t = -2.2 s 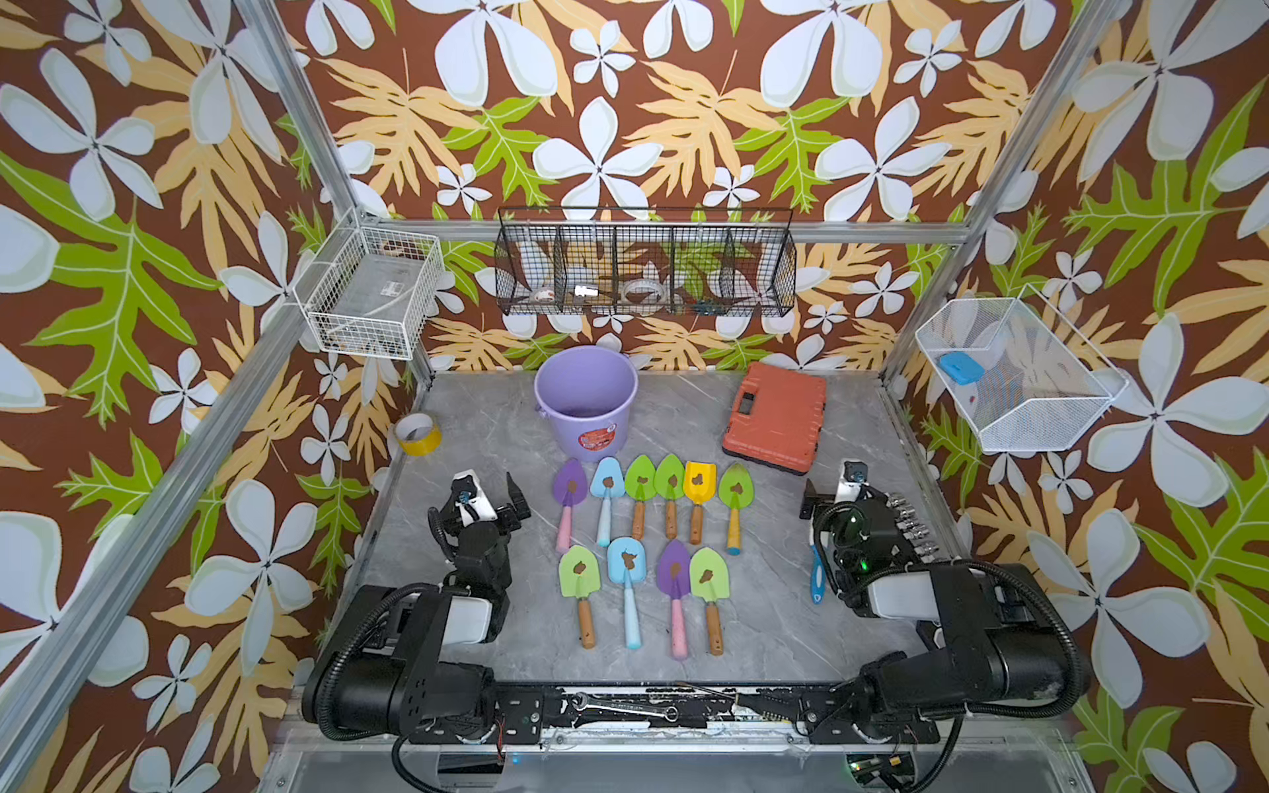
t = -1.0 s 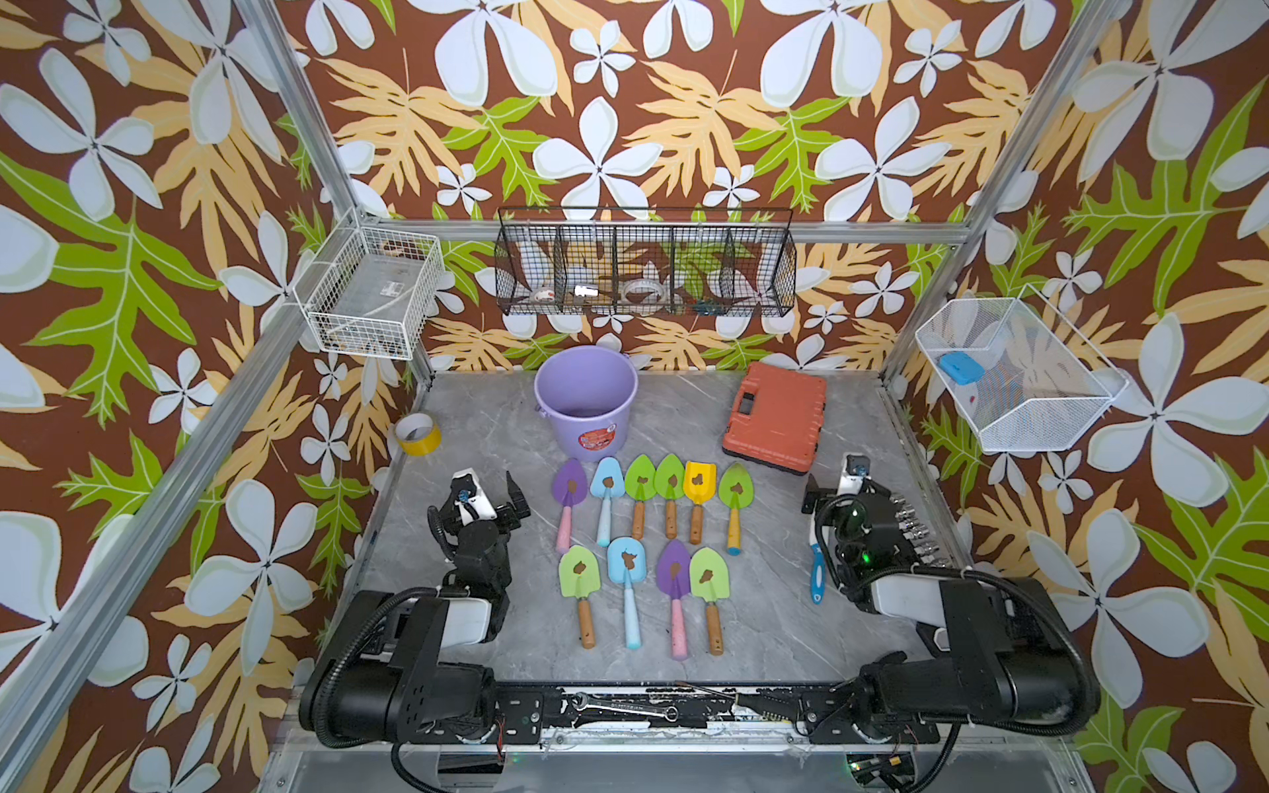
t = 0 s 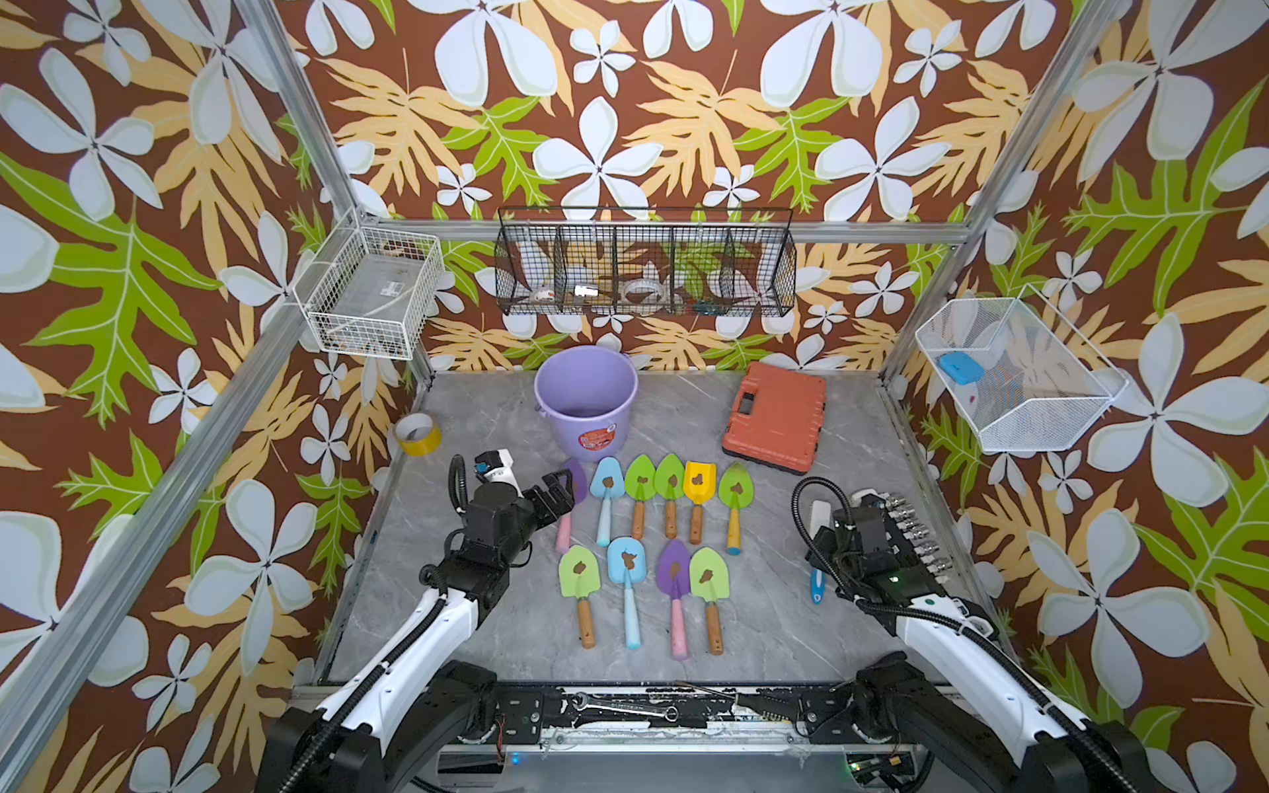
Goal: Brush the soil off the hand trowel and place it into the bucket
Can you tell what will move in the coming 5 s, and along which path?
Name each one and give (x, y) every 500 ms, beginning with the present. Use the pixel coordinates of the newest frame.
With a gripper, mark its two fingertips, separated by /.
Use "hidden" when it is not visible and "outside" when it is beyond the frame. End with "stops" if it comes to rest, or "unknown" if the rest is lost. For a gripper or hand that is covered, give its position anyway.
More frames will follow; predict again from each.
white brush with blue handle: (817, 549) (817, 549) (819, 548) (820, 543) (784, 522) (705, 496) (658, 499) (643, 503) (631, 504) (623, 505) (619, 504)
robot's left gripper: (530, 493)/(568, 472) (544, 487)/(579, 470) (556, 492)/(590, 476) (559, 494)/(593, 479) (580, 497)/(616, 487) (608, 496)/(640, 488) (615, 505)/(642, 494) (624, 498)/(637, 492) (631, 492)/(635, 489) (619, 496)/(621, 491) (621, 493)/(622, 487)
robot's right gripper: (816, 539)/(846, 553) (808, 552)/(833, 565) (809, 551)/(825, 559) (812, 550)/(818, 553) (806, 526)/(813, 528) (679, 508)/(685, 506) (638, 517)/(644, 513) (629, 524)/(635, 520) (630, 520)/(637, 516) (647, 521)/(672, 506) (643, 521)/(667, 506)

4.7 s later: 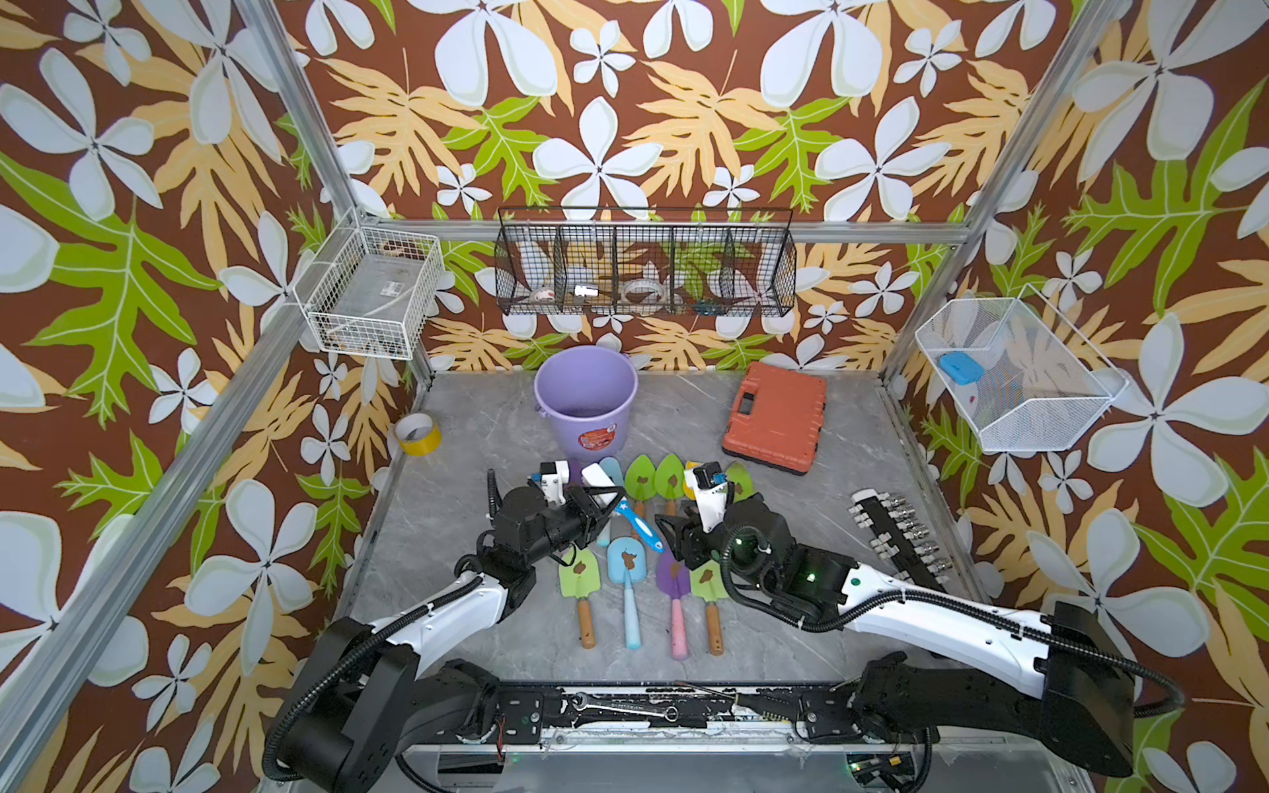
white brush with blue handle: (621, 506) (619, 504) (619, 504) (619, 504) (617, 504) (617, 504) (624, 500) (633, 495) (642, 495) stops
robot's left gripper: (621, 496)/(623, 490) (621, 494)/(622, 488) (621, 495)/(622, 489) (619, 495)/(621, 490) (617, 495)/(619, 489) (617, 496)/(619, 490) (618, 496)/(620, 490) (612, 498)/(621, 471) (545, 509)/(565, 496) (544, 524)/(568, 514) (558, 525)/(582, 518)
robot's right gripper: (656, 518)/(680, 505) (632, 519)/(652, 505) (621, 517)/(637, 507) (617, 521)/(631, 512) (619, 532)/(633, 523) (617, 523)/(628, 516) (619, 522)/(626, 518) (631, 514)/(640, 510) (652, 509)/(661, 505) stops

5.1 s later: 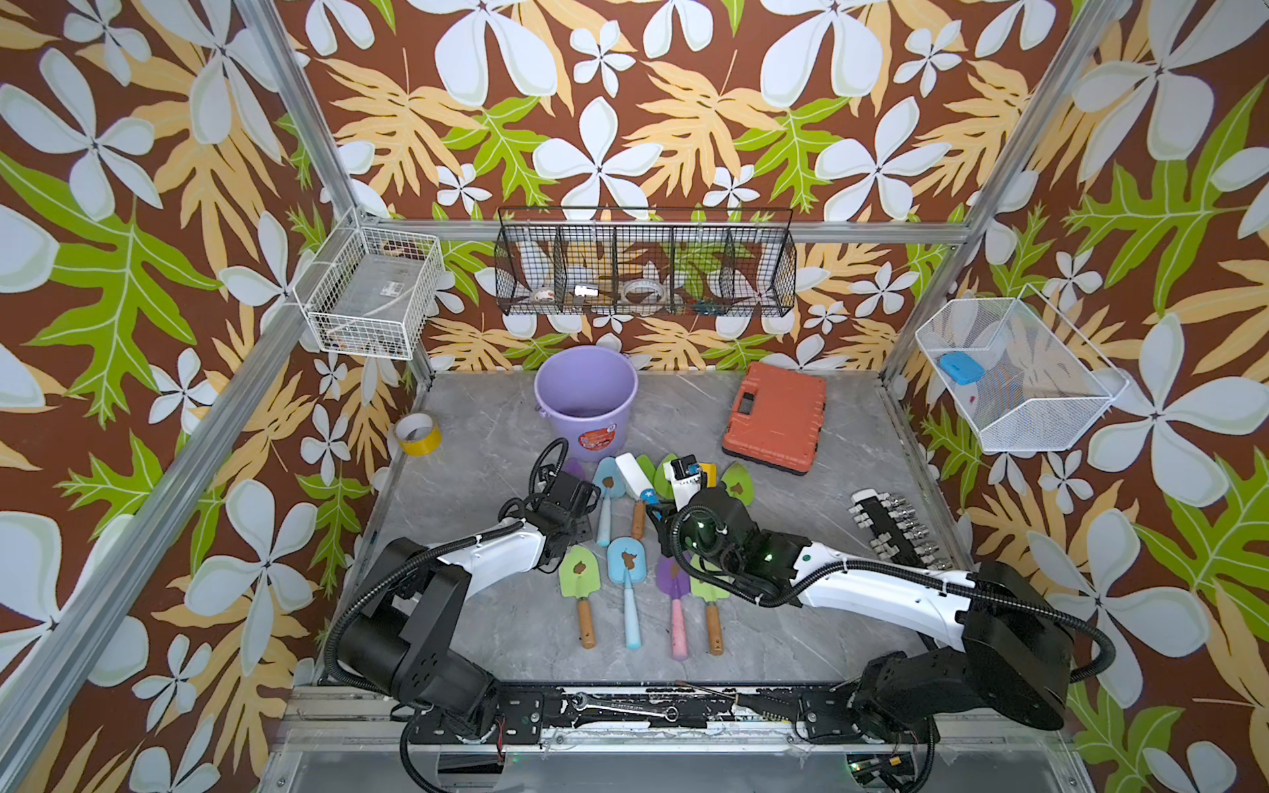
white brush with blue handle: (646, 494) (646, 494) (646, 482) (628, 488) (623, 501) (620, 502) (621, 501) (629, 487) (632, 469) (666, 459) (658, 467)
purple trowel with pink handle: (567, 500) (569, 500) (571, 484) (571, 494) (572, 498) (573, 503) (573, 504) (576, 507) (586, 508) (597, 504) (599, 507)
robot's left gripper: (557, 528)/(580, 521) (560, 532)/(571, 529) (564, 518)/(576, 515) (566, 531)/(578, 530) (571, 537)/(584, 537) (567, 539)/(580, 539) (562, 540)/(575, 540) (565, 538)/(577, 538) (573, 536)/(585, 534) (600, 522)/(599, 515) (601, 524)/(598, 516)
robot's right gripper: (647, 508)/(656, 505) (648, 509)/(657, 505) (647, 496)/(656, 492) (633, 499)/(642, 493) (617, 520)/(625, 514) (629, 508)/(637, 502) (623, 503)/(632, 496) (615, 511)/(623, 504) (639, 482)/(648, 477) (666, 473)/(673, 472) (665, 483)/(671, 483)

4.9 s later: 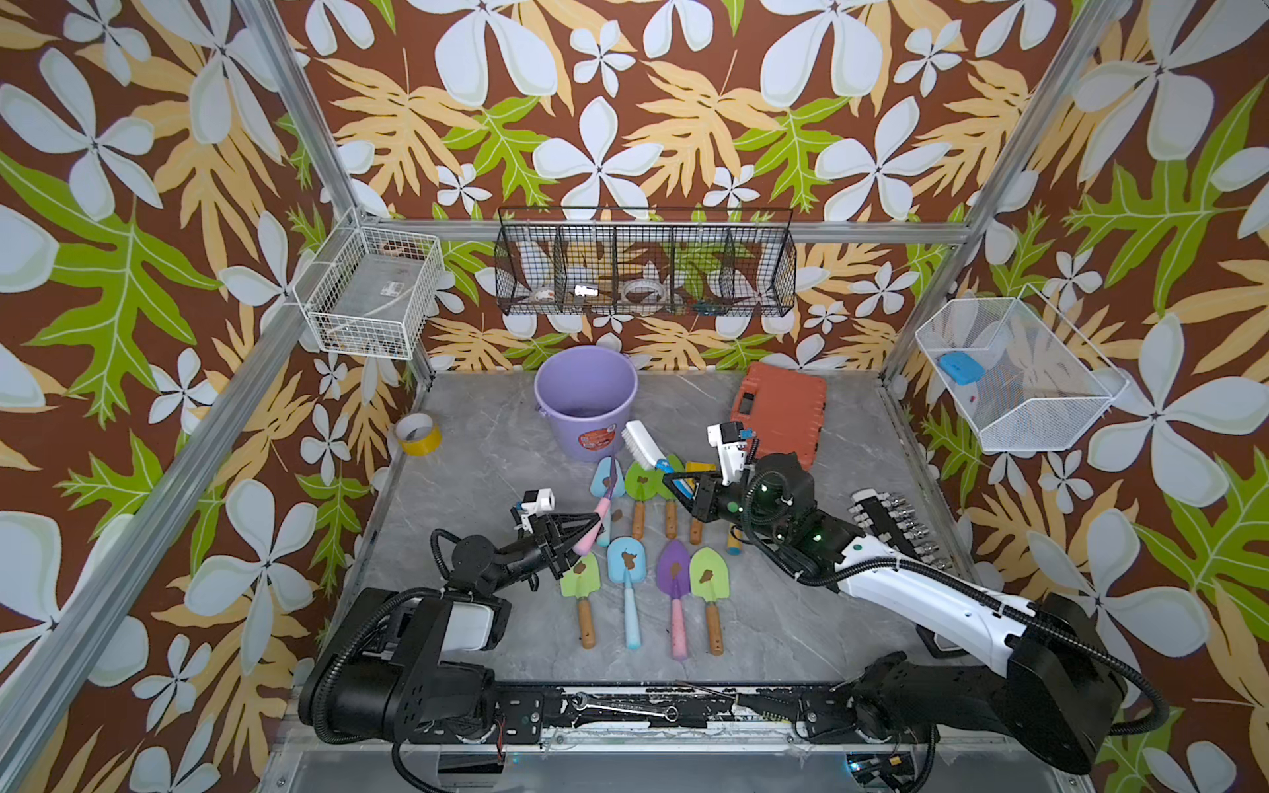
white brush with blue handle: (658, 462) (658, 486) (657, 503) (657, 502) (668, 490) (651, 491) (626, 494) (617, 487) (630, 467) (694, 422) (696, 426)
purple trowel with pink handle: (599, 508) (599, 506) (599, 506) (599, 504) (599, 499) (595, 495) (589, 491) (588, 485) (589, 464) (589, 387) hidden
robot's left gripper: (601, 525)/(598, 517) (601, 523)/(598, 515) (601, 522)/(598, 514) (601, 524)/(599, 515) (603, 512)/(600, 504) (603, 482)/(612, 479) (569, 511)/(582, 513) (568, 516)/(581, 519) (573, 501)/(586, 504) (568, 412)/(581, 413) (568, 395)/(589, 395)
robot's right gripper: (664, 479)/(670, 478) (663, 500)/(669, 499) (654, 513)/(661, 513) (659, 509)/(666, 508) (664, 519)/(671, 518) (707, 463)/(716, 461) (646, 486)/(654, 481) (635, 487)/(643, 483) (649, 472)/(656, 468) (695, 437)/(704, 436) (698, 443)/(706, 441)

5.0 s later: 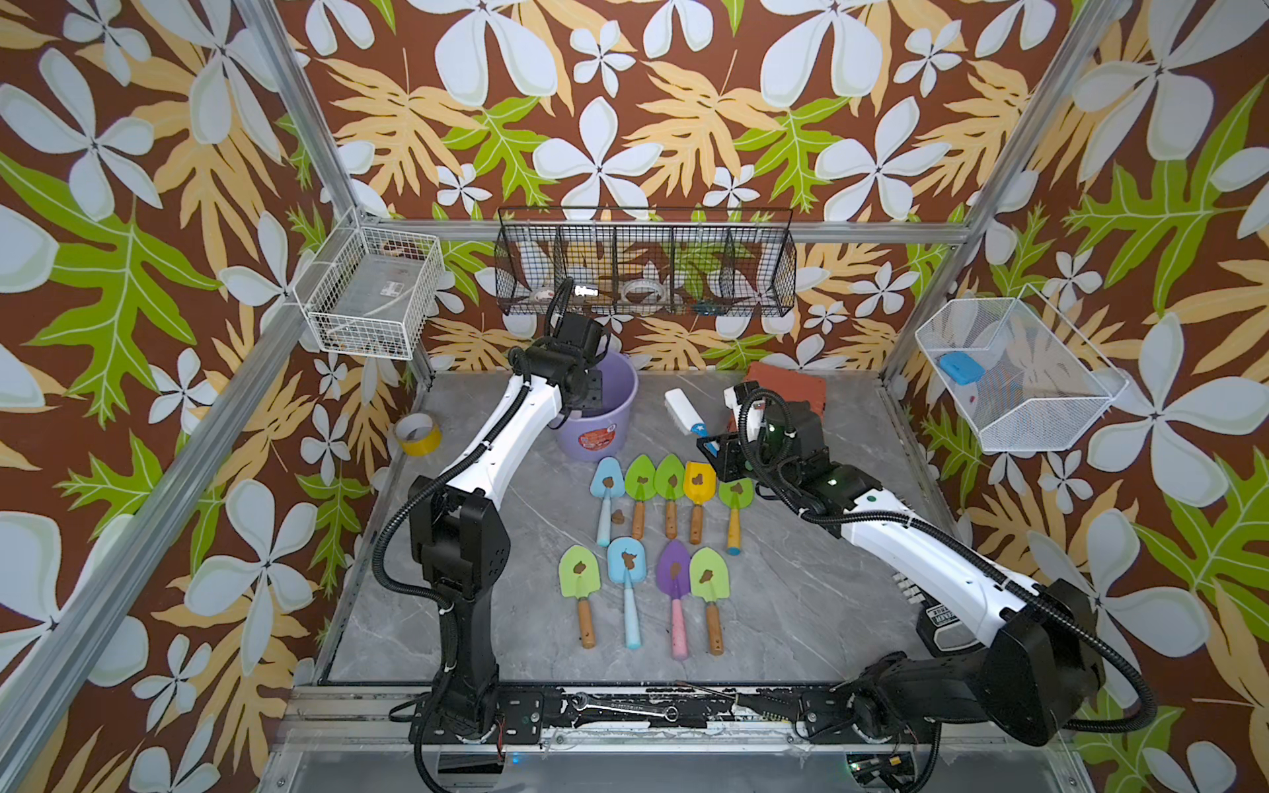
white brush with blue handle: (696, 426) (682, 432) (666, 482) (659, 505) (657, 506) (655, 507) (660, 501) (655, 498) (643, 499) (635, 507) (634, 514)
light green trowel with wooden handle: (581, 591) (581, 591) (581, 591) (581, 591) (583, 591) (586, 591) (590, 579) (596, 549) (603, 517) stops
robot's left gripper: (568, 395)/(589, 395) (558, 418)/(589, 417) (566, 531)/(602, 530) (570, 612)/(603, 607) (577, 619)/(601, 614) (573, 617)/(588, 616) (570, 609)/(583, 609) (583, 566)/(596, 566) (579, 544)/(592, 547) stops
robot's right gripper: (698, 443)/(706, 441) (684, 449)/(692, 447) (661, 511)/(670, 507) (663, 520)/(671, 517) (660, 522)/(669, 518) (657, 523)/(666, 519) (659, 525)/(668, 521) (684, 483)/(694, 480) (643, 528)/(651, 521) (636, 530)/(644, 523) (630, 539)/(638, 532)

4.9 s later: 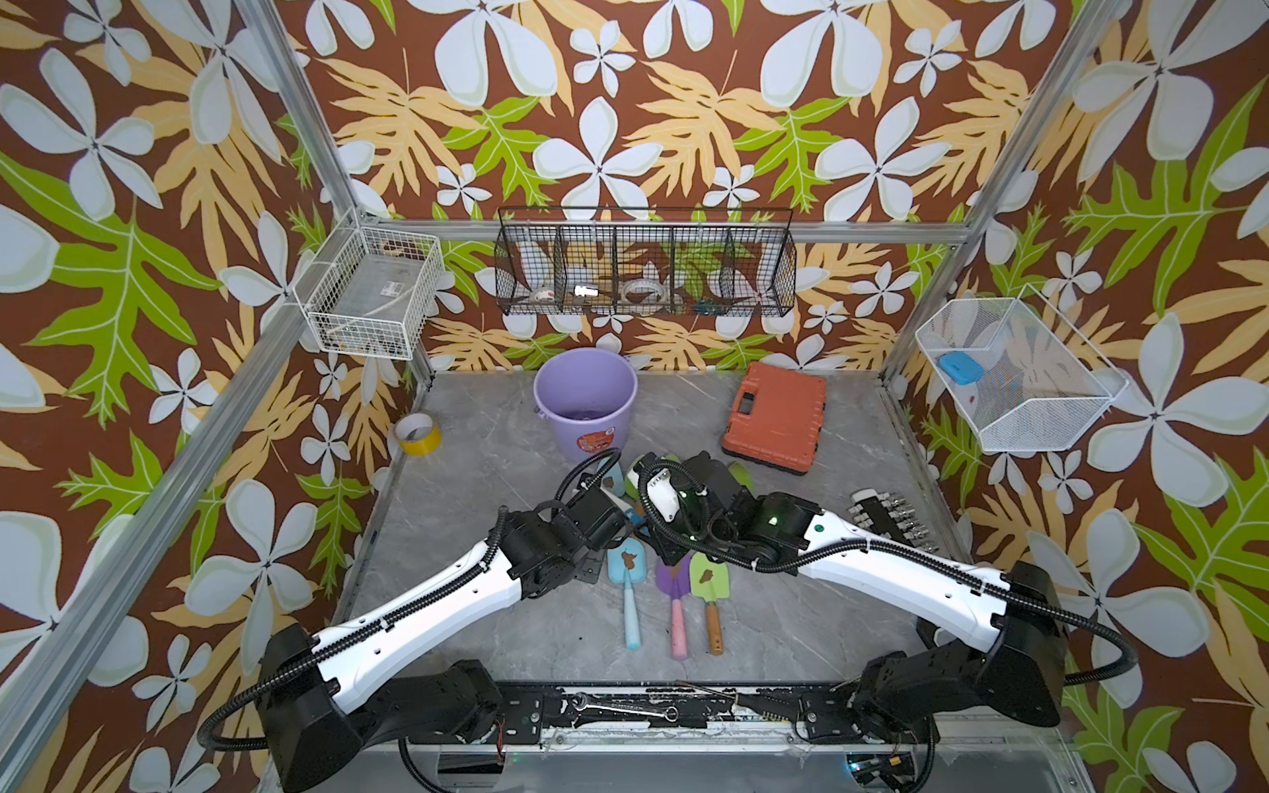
white brush with blue handle: (632, 515) (643, 504) (627, 496) (605, 489) (617, 478) (647, 478) (666, 480) (650, 482) (633, 495) (645, 494) (631, 487)
light green trowel with wooden handle: (603, 517) (594, 519) (580, 517) (569, 515) (575, 519) (588, 525) (598, 524) (590, 503) stops
robot's left gripper: (572, 546)/(584, 550) (577, 549)/(590, 553) (574, 531)/(585, 530) (561, 528)/(573, 527) (560, 536)/(572, 536) (596, 536)/(604, 534) (602, 526)/(601, 522) (592, 519)/(590, 514) stops
robot's right gripper: (634, 533)/(641, 526) (647, 520)/(655, 514) (658, 504)/(666, 500) (606, 505)/(614, 500) (615, 485)/(624, 480) (665, 504)/(674, 500) (669, 495)/(676, 493) (658, 500)/(664, 498) (639, 512)/(645, 509) (648, 510)/(655, 508) (632, 505)/(639, 504)

